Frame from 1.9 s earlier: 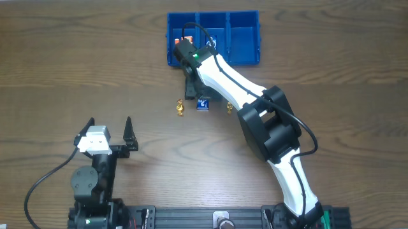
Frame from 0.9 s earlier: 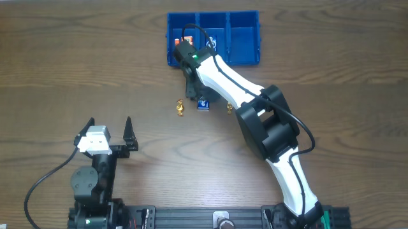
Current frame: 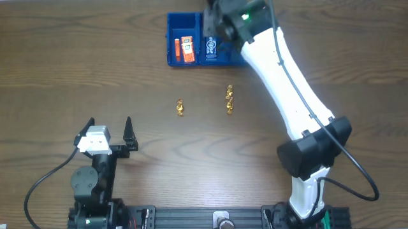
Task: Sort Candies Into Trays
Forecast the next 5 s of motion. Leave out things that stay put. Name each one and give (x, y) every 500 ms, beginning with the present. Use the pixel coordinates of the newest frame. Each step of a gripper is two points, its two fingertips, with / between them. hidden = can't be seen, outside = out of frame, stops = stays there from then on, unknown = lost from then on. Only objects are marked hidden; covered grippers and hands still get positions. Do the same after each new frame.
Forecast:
blue gum pack: (224, 38) (215, 37) (214, 39) (217, 44) (221, 48) stops
robot's right gripper: (215, 18)/(226, 19) (209, 21)/(218, 21) (209, 26)/(218, 26) (203, 27)/(225, 25) (200, 26)/(228, 24) (168, 73)/(198, 70) (168, 100)/(193, 98) (170, 107)/(192, 106) (174, 110)/(191, 110) (178, 109)/(185, 109) (180, 108)/(184, 108)

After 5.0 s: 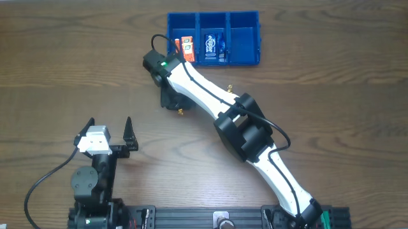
gold-wrapped candy: (180, 107) hidden hidden hidden hidden (244, 55) hidden hidden hidden hidden hidden
robot's right gripper: (180, 108)/(184, 108) (227, 37)/(232, 38) (246, 22)/(251, 23) (243, 28)/(248, 28) (238, 27)/(256, 28) (240, 29)/(260, 31) (228, 61)/(253, 61) (222, 106)/(243, 106) (220, 107)/(239, 107) stops

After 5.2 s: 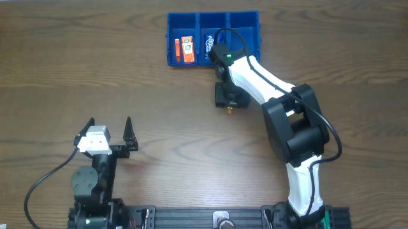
gold-wrapped candy: (229, 106) (231, 107) hidden hidden hidden hidden (240, 46) (240, 55) hidden hidden hidden
robot's right gripper: (225, 106)/(238, 107) (229, 107)/(234, 107) (235, 107)/(240, 107) (247, 25)/(252, 26) (248, 2)/(253, 2) (243, 16)/(248, 16) (235, 16)/(254, 16) (238, 21)/(263, 21) (229, 59)/(255, 60) (221, 86)/(241, 88) (220, 90)/(237, 93)

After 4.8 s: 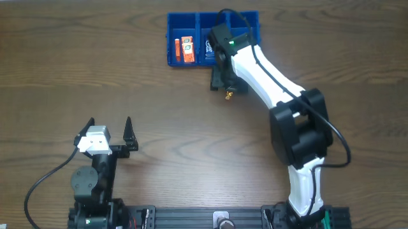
robot's right gripper: (219, 88)/(237, 90) (220, 89)/(237, 92) (224, 91)/(240, 94) (224, 91)/(240, 94) (224, 90)/(239, 92) (227, 92)/(236, 93) (229, 92)/(234, 93) (232, 88)/(237, 89) (247, 25)/(253, 26) (246, 11)/(251, 11) (243, 16)/(248, 16)

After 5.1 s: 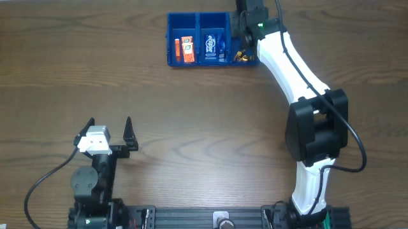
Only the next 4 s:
robot's right gripper: (243, 16)/(248, 16) (231, 18)/(252, 16) outside (338, 78)/(386, 89) (306, 110)/(343, 115) (296, 117)/(331, 120) (291, 118)/(323, 119) (293, 115)/(327, 116) (292, 115)/(328, 117)

